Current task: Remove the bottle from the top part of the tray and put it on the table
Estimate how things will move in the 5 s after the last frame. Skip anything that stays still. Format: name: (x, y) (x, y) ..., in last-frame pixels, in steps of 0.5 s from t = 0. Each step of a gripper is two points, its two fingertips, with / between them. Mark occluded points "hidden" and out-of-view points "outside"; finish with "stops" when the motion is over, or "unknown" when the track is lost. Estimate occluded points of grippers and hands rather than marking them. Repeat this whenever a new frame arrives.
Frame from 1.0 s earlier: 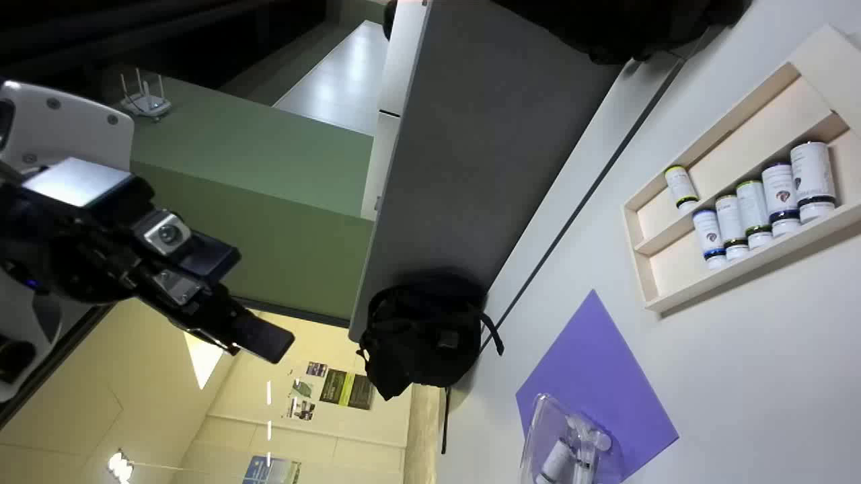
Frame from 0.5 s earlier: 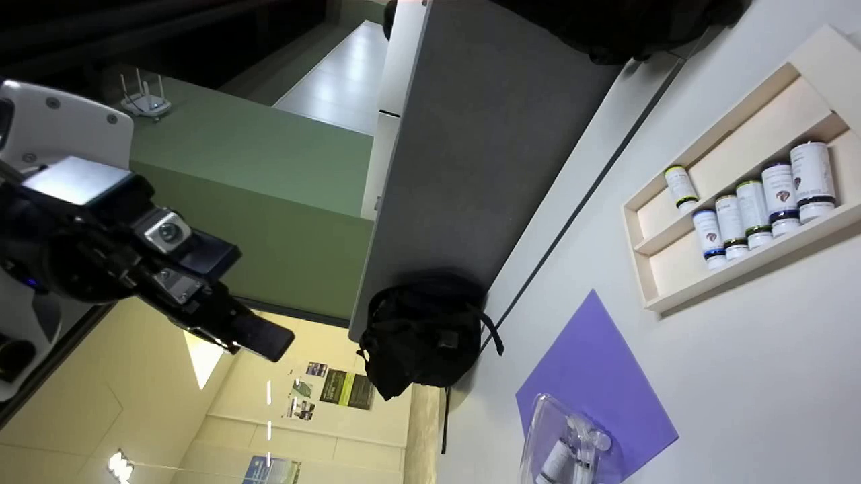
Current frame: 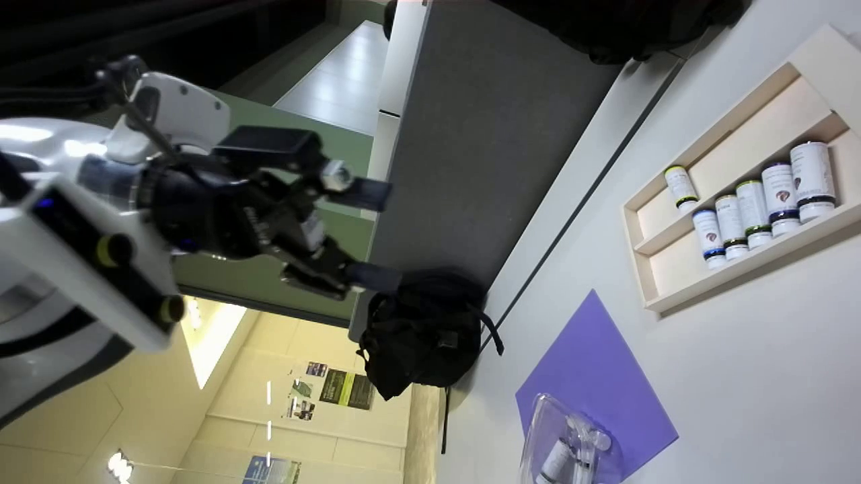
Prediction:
small white bottle with yellow bands: (682, 190) (682, 190) (682, 190) (682, 190) (682, 190) (682, 190) (679, 193) (673, 198) (667, 201) stops
gripper: (387, 195)/(395, 277) (610, 174)/(577, 238) (630, 118)/(595, 171) (636, 121)/(601, 175) (641, 144)/(602, 190) (679, 174)/(632, 216) (701, 180)/(658, 214) (656, 194)/(639, 210) (583, 188)/(575, 200) (638, 168)/(614, 202) (680, 173)/(642, 212)

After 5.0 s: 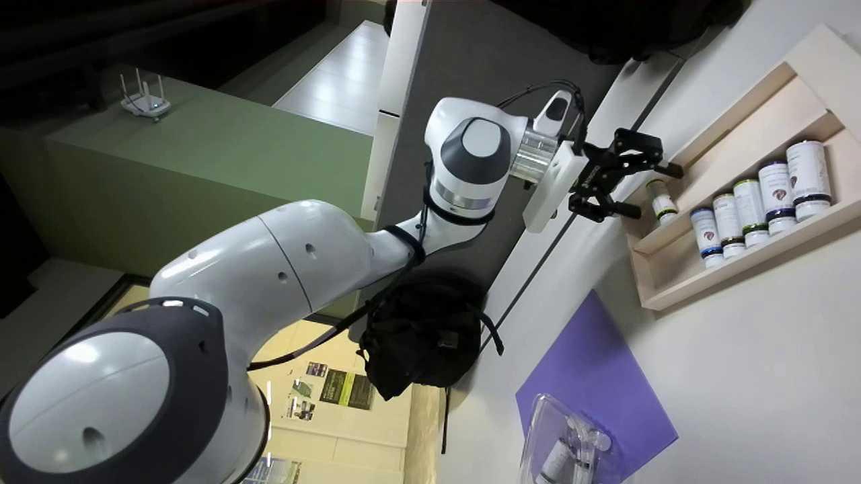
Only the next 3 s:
small white bottle with yellow bands: (661, 202) (653, 203) (595, 210) (542, 256) (560, 300) stops
gripper: (680, 173)/(642, 212) (669, 195)/(648, 214) (599, 190)/(585, 205) (549, 247)/(539, 260) (563, 290)/(555, 303) (564, 289)/(557, 303) (547, 271)/(534, 296)

